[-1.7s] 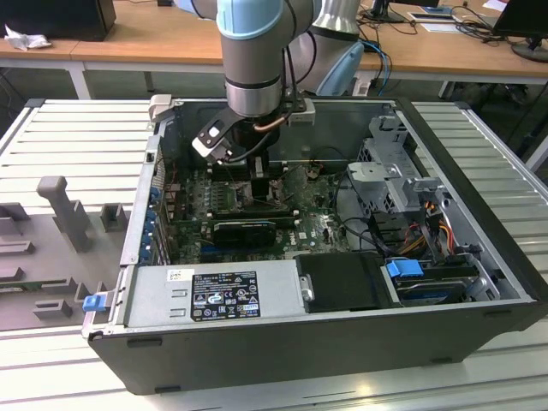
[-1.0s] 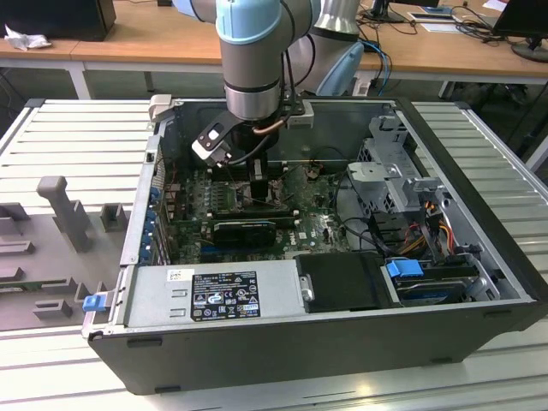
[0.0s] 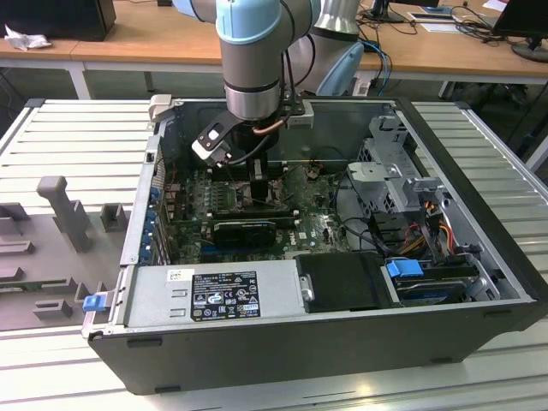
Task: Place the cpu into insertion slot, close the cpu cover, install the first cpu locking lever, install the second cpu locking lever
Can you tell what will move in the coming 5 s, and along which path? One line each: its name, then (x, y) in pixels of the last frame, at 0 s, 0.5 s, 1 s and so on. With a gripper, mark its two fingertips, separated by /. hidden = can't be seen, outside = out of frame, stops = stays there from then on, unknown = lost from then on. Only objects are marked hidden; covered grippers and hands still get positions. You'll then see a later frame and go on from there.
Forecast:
gripper: (259, 206)/(257, 189) (259, 206)/(257, 186) (259, 205)/(257, 185) (259, 202)/(257, 183) (259, 192)/(259, 183) (259, 187)/(259, 187) (259, 187)/(259, 187) stops

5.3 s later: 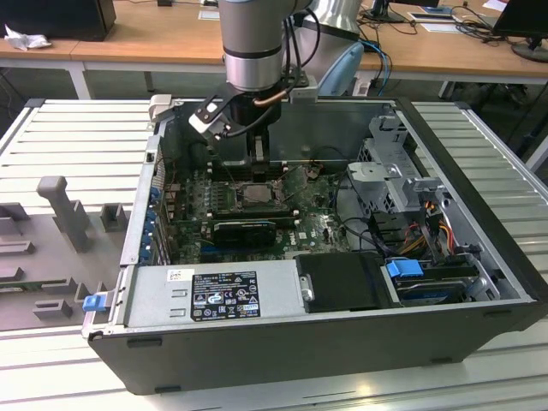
gripper: (259, 182)/(259, 182) (260, 181)/(260, 181) (260, 180)/(260, 180) (260, 179)/(260, 179) (260, 177)/(260, 177) (261, 174)/(261, 174) (263, 174)/(262, 173) (264, 173)/(264, 172) (266, 172)/(266, 172) (266, 172)/(266, 171) (267, 167)/(267, 167)

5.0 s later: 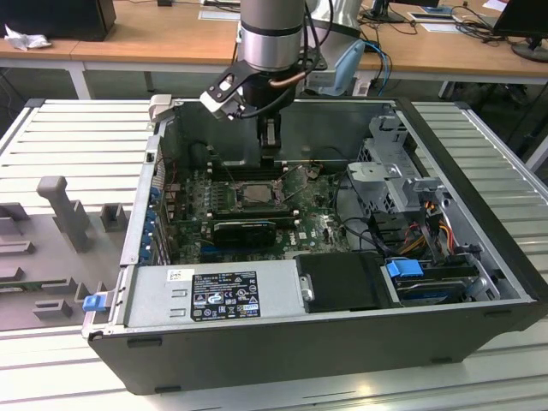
gripper: (267, 167)/(267, 167) (269, 168)/(269, 167) (270, 167)/(270, 167) (272, 167)/(272, 167) (275, 167)/(275, 167) (282, 169)/(282, 169) (295, 170)/(295, 170) (298, 171)/(298, 171) (306, 172)/(306, 172) (315, 174)/(315, 173) (317, 178)/(317, 177)

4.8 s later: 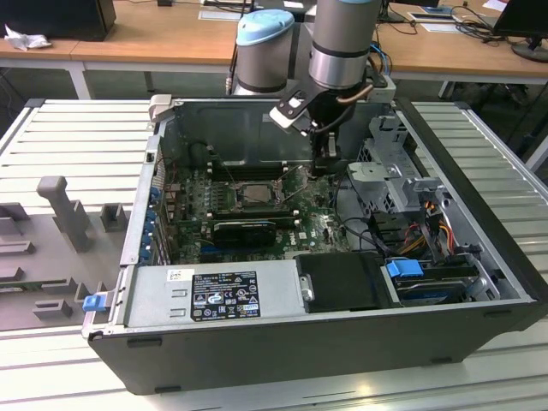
gripper: (317, 176)/(317, 176) (316, 180)/(316, 179) (312, 180)/(312, 180) (310, 180)/(310, 180) (307, 180)/(307, 180) (306, 180)/(306, 180) (305, 180)/(305, 180) (304, 180)/(304, 180) (303, 180)/(303, 180) stops

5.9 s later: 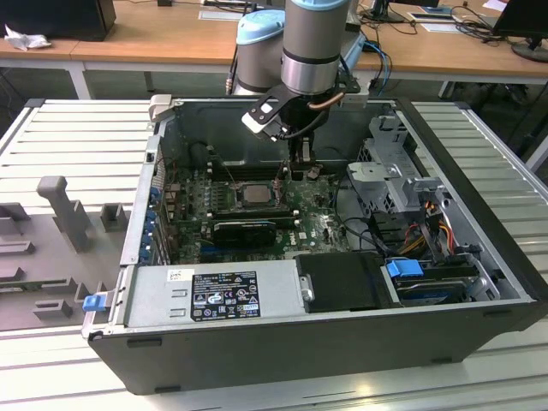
metal CPU socket cover: (283, 178) (282, 178) (282, 177) (280, 177) (279, 177) (278, 177) (266, 187) (258, 193) stops
gripper: (296, 180)/(295, 180) (294, 180)/(294, 180) (293, 180)/(292, 180) (291, 180)/(291, 180) (289, 180)/(289, 180) (288, 180)/(288, 180) (286, 180)/(286, 180) (282, 180)/(281, 180) (274, 183)/(274, 183) (270, 187)/(270, 187) (262, 188)/(262, 188)

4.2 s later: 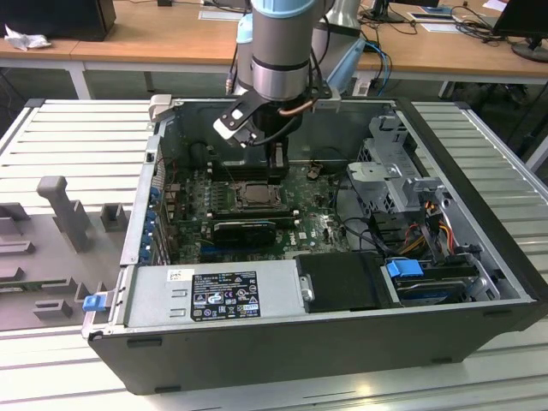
gripper: (273, 185)/(273, 185) (267, 187)/(267, 187) (258, 188)/(258, 188) (256, 188)/(256, 188) (256, 185)/(256, 185) (257, 182)/(257, 182) (257, 178)/(257, 178) (257, 175)/(257, 175) (257, 168)/(257, 168) (258, 160)/(258, 160) (258, 160)/(258, 160)

